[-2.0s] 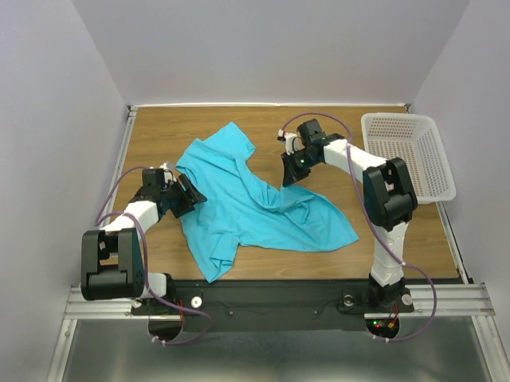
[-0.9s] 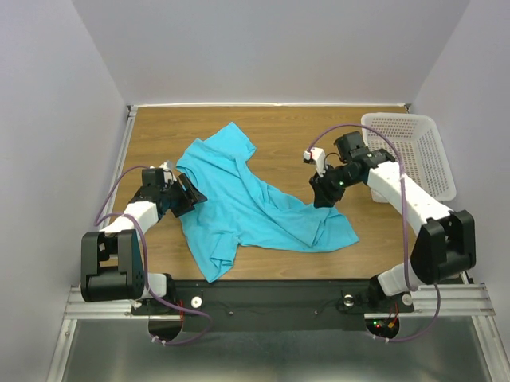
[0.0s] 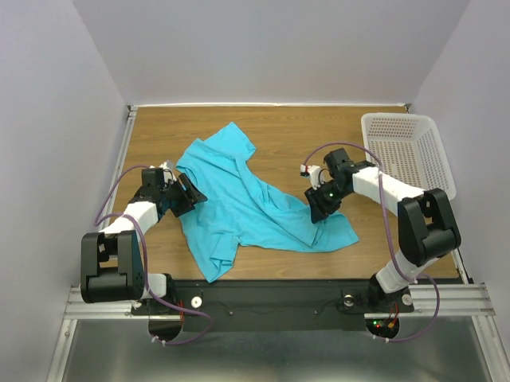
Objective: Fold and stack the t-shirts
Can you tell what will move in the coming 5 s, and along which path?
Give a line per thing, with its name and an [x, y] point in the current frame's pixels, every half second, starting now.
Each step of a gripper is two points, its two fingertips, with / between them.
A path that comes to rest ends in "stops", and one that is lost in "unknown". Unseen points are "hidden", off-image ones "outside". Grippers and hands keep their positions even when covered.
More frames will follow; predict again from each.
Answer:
turquoise t-shirt: [246, 205] [246, 205] [246, 205] [246, 205] [247, 205] [251, 204] [255, 202] stops
robot's left gripper: [194, 206]/[206, 198] [194, 206]/[206, 198] [194, 206]/[206, 198] [194, 206]/[206, 198] [194, 206]/[206, 198] [195, 208]/[207, 200] [192, 203]/[205, 195] [178, 139]/[193, 136] [187, 135]/[201, 134] [199, 139]/[210, 138] [199, 146]/[199, 146]
robot's right gripper: [312, 222]/[317, 218] [313, 226]/[315, 224] [314, 222]/[318, 218] [310, 225]/[313, 222] [314, 224]/[314, 224] [323, 170]/[323, 170] [334, 154]/[334, 154] [334, 141]/[334, 141] stops

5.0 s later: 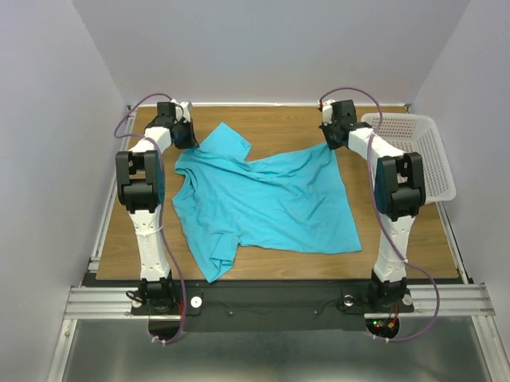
turquoise t-shirt: [257, 201] [253, 194] [251, 187] [250, 182] [249, 179] stops
robot's left gripper: [198, 146]/[198, 146] [172, 138]/[172, 138] [179, 138]/[179, 138] [180, 131]/[180, 131] [180, 126]/[180, 126] stops
robot's right gripper: [334, 144]/[334, 144] [337, 133]/[337, 133] [334, 132]/[334, 132] [335, 127]/[335, 127] [334, 125]/[334, 125] [334, 123]/[334, 123] [334, 123]/[334, 123] [335, 122]/[335, 122] [332, 122]/[332, 122] stops

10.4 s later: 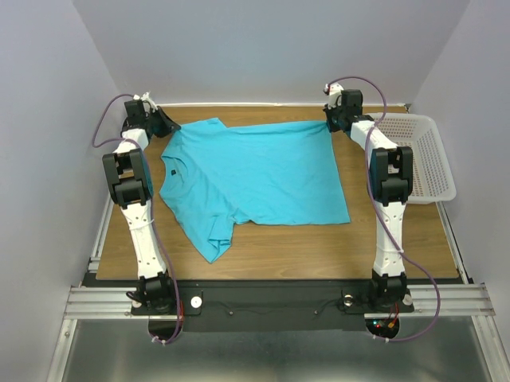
turquoise t-shirt: [248, 177] [248, 177] [248, 177] [248, 177] [246, 174] [241, 151] [237, 110] [239, 77] [243, 81] [245, 125] [245, 162]
robot's left gripper: [179, 127]/[179, 127] [178, 129]/[183, 125] [182, 131]/[182, 130] [183, 131]/[183, 131] [172, 119]/[172, 119] [167, 111]/[167, 111] [144, 57]/[144, 57] [129, 31]/[129, 31] [100, 24]/[100, 24] [96, 50]/[96, 50] [144, 98]/[144, 98]
robot's right gripper: [328, 124]/[328, 124] [328, 124]/[328, 124] [328, 124]/[328, 124] [329, 126]/[329, 126] [333, 120]/[333, 120] [336, 110]/[336, 110] [350, 57]/[350, 57] [370, 24]/[370, 24] outside outside [352, 90]/[352, 90]

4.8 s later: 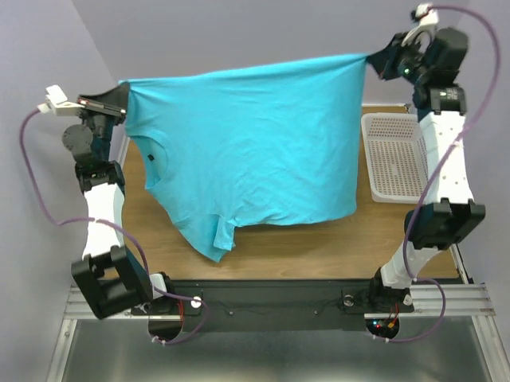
turquoise t-shirt: [246, 151] [245, 167] stops
robot's left gripper: [124, 82]/[124, 82] [167, 123]/[167, 123] [165, 114]/[165, 114] [167, 119]/[167, 119] [168, 119]/[168, 119] [169, 122]/[169, 122] [170, 126]/[170, 126] [169, 126]/[169, 126] [169, 128]/[169, 128] [168, 116]/[168, 116] [171, 117]/[171, 117]
robot's right gripper: [372, 54]/[372, 54] [335, 114]/[335, 114] [329, 113]/[329, 113] [327, 111]/[327, 111] [326, 118]/[326, 118] [327, 114]/[327, 114] [326, 122]/[326, 122] stops

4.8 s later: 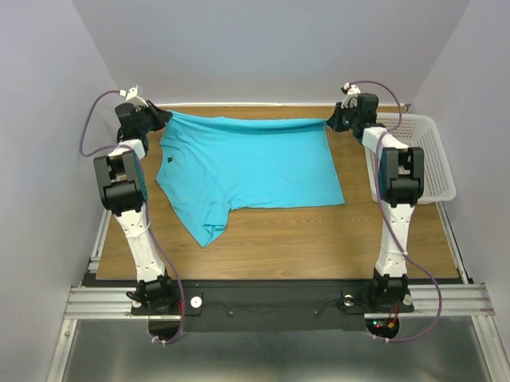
turquoise t-shirt: [243, 168] [243, 167] [243, 166] [243, 167] [243, 168] [243, 167] [244, 166] [248, 134] [250, 132] [256, 140] [259, 165]
robot's left gripper: [170, 114]/[170, 114] [169, 114]/[169, 114] [169, 114]/[169, 114] [172, 113]/[172, 113] [175, 128]/[175, 128] [171, 115]/[171, 115] [169, 115]/[169, 115] [147, 90]/[147, 90] [134, 92]/[134, 92] [142, 93]/[142, 93] [181, 118]/[181, 118]
robot's right gripper: [327, 122]/[327, 122] [327, 120]/[327, 120] [326, 119]/[326, 119] [325, 117]/[325, 117] [324, 119]/[324, 119] [324, 119]/[324, 119] [326, 115]/[326, 115] [356, 51]/[356, 51] [372, 41]/[372, 41] [379, 55]/[379, 55] [338, 117]/[338, 117]

